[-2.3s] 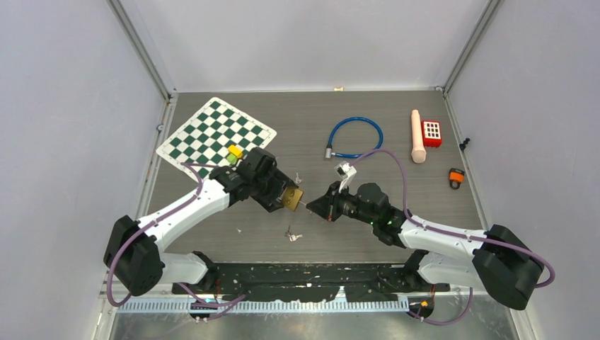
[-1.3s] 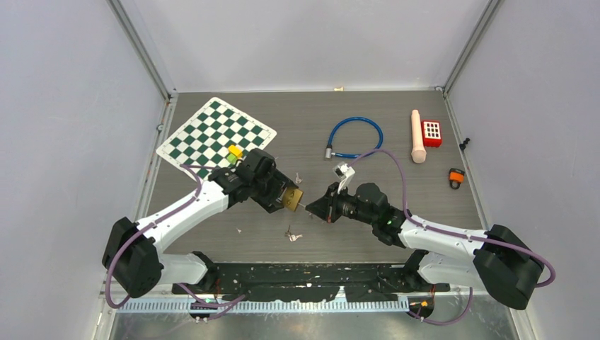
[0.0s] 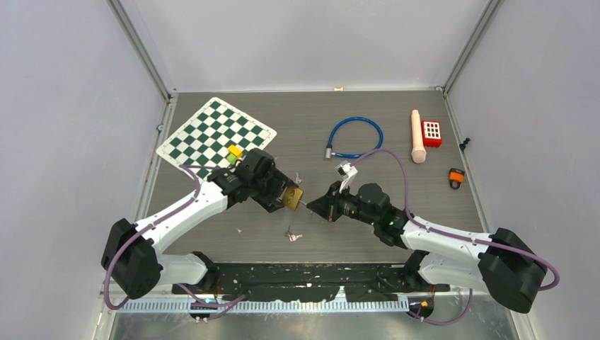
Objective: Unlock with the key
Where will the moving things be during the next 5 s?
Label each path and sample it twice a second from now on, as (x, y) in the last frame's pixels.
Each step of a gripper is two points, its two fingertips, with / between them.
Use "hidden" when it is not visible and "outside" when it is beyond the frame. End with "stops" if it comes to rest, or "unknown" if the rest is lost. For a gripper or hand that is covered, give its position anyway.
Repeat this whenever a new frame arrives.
large brass padlock: (289, 195) (289, 195) (290, 195) (291, 196) (292, 197) (292, 196) (300, 189) (303, 179) (311, 168) (311, 165) (311, 157)
silver keys on a ring: (307, 207) (308, 207) (308, 207) (308, 208) (308, 208) (307, 205) (313, 199) (313, 193) (312, 189) (312, 187) (313, 181)
robot's left gripper: (285, 202)/(296, 186) (285, 202)/(296, 186) (286, 202)/(296, 186) (286, 202)/(297, 186) (290, 204)/(300, 188) (290, 203)/(301, 188) (299, 193)/(308, 180) (302, 182)/(311, 172) (306, 175)/(313, 169) (310, 177)/(315, 173) (315, 169)/(317, 168)
robot's right gripper: (308, 205)/(309, 205) (309, 207)/(309, 207) (308, 206)/(309, 206) (309, 205)/(309, 204) (307, 204)/(307, 204) (305, 202)/(306, 202) (312, 193)/(312, 193) (310, 188)/(310, 188) (312, 185)/(312, 185) (312, 184)/(312, 184) (312, 177)/(312, 177)

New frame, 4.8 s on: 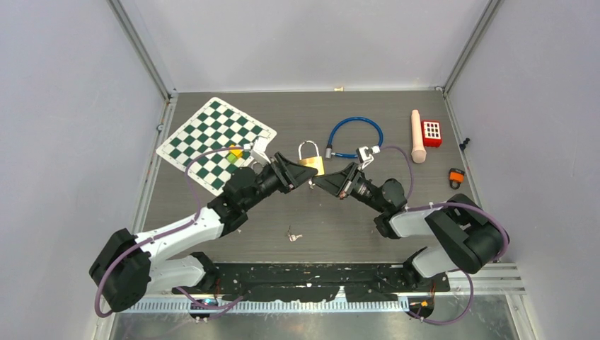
large brass padlock: (310, 159) (313, 151) (313, 150) (309, 160) (304, 172) (303, 178) (302, 179) (303, 179) (301, 178) (301, 174) (306, 174)
silver keys on a ring: (312, 182) (313, 178) (313, 178) (312, 182) (308, 189) (307, 194) (306, 197) (306, 196) (304, 195) (304, 191) (308, 191)
robot's left gripper: (312, 172)/(318, 170) (318, 163)/(319, 163) (316, 158)/(317, 158) (312, 170)/(312, 169) (304, 181)/(305, 179) stops
robot's right gripper: (311, 179)/(311, 179) (314, 173)/(314, 173) (312, 168)/(312, 168) (313, 180)/(315, 179) (316, 197)/(325, 189) (307, 201)/(314, 191) (304, 198)/(309, 190) (300, 200)/(303, 193) (303, 193)/(304, 191) (302, 189)/(303, 188) (305, 191)/(307, 190)

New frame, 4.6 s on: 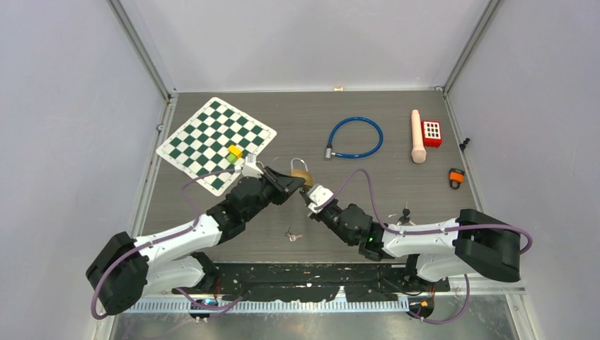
large brass padlock: (301, 173) (308, 174) (312, 170) (312, 162) (307, 166) stops
silver keys on a ring: (304, 190) (310, 192) (316, 190) (319, 185) (312, 189) (314, 193) (315, 190) (316, 192) (317, 194) (318, 195) (319, 189)
robot's left gripper: (303, 181)/(304, 179) (307, 182)/(308, 181) (315, 182)/(316, 181) (314, 173)/(314, 173) (308, 178)/(309, 177) (309, 181)/(310, 180) (311, 181)/(311, 180) (304, 173)/(304, 171) (309, 173)/(309, 172) (307, 173)/(306, 172) (306, 168)/(306, 168)
robot's right gripper: (302, 189)/(304, 187) (308, 190)/(310, 189) (317, 190)/(319, 190) (323, 185)/(323, 185) (330, 185)/(338, 182) (324, 179)/(332, 177) (309, 173)/(310, 173) (312, 174)/(312, 174) (310, 175)/(310, 175) (314, 173)/(313, 174) (326, 179)/(327, 179)

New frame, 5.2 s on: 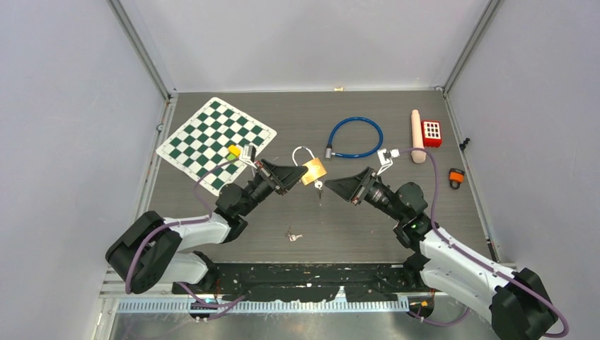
large brass padlock: (309, 165) (309, 164) (309, 164) (308, 163) (306, 160) (301, 155) (300, 157) (304, 164) (303, 165) stops
silver keys on a ring: (319, 188) (319, 184) (318, 185) (317, 183) (315, 182) (308, 177) (310, 179) (317, 183) (315, 184) stops
robot's right gripper: (326, 182)/(327, 181) (323, 184)/(324, 184) (326, 181)/(328, 180) (318, 181)/(319, 180) (315, 177)/(315, 177) (310, 171)/(310, 171) (311, 170)/(307, 173) (325, 178)/(327, 176) (322, 194)/(335, 178) (311, 188)/(320, 174) (309, 188)/(315, 177)

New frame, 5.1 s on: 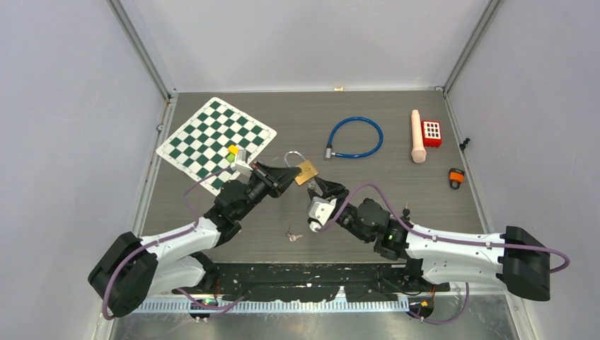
robot's right gripper: (309, 188)/(314, 178) (308, 187)/(311, 181) (309, 181)/(310, 180) (309, 183)/(312, 181) (308, 185)/(313, 181) (324, 177)/(332, 174) (311, 181)/(312, 181) (311, 181)/(311, 181) (309, 178)/(310, 178) (308, 184)/(310, 182) (309, 187)/(311, 185)

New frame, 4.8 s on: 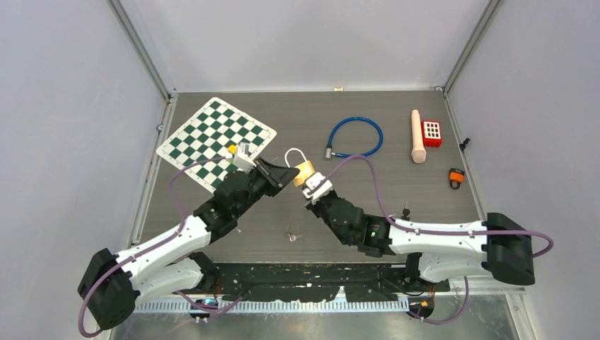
large brass padlock: (300, 166) (303, 171) (297, 170) (299, 171) (296, 165) (286, 147) (275, 162) (264, 176) (257, 185) (253, 189) (254, 191)
silver keys on a ring: hidden (311, 193) (306, 190) (306, 191) (305, 191) (305, 196) (316, 200) (324, 203) stops
robot's left gripper: (297, 172)/(298, 170) (300, 178)/(301, 177) (293, 172)/(293, 172) (294, 173)/(294, 173) (292, 170)/(292, 169) (275, 137)/(275, 136) (267, 154)/(267, 153) (258, 173)/(259, 173) (251, 188)/(251, 187) (248, 191)/(249, 190) (249, 193)/(250, 192)
robot's right gripper: (307, 186)/(310, 183) (308, 195)/(310, 193) (313, 199)/(319, 193) (304, 192)/(309, 187) (300, 187)/(300, 187) (301, 200)/(301, 200) (313, 201)/(313, 201) (324, 197)/(334, 197) (305, 178)/(319, 174) (292, 178)/(303, 173) (304, 188)/(305, 187)

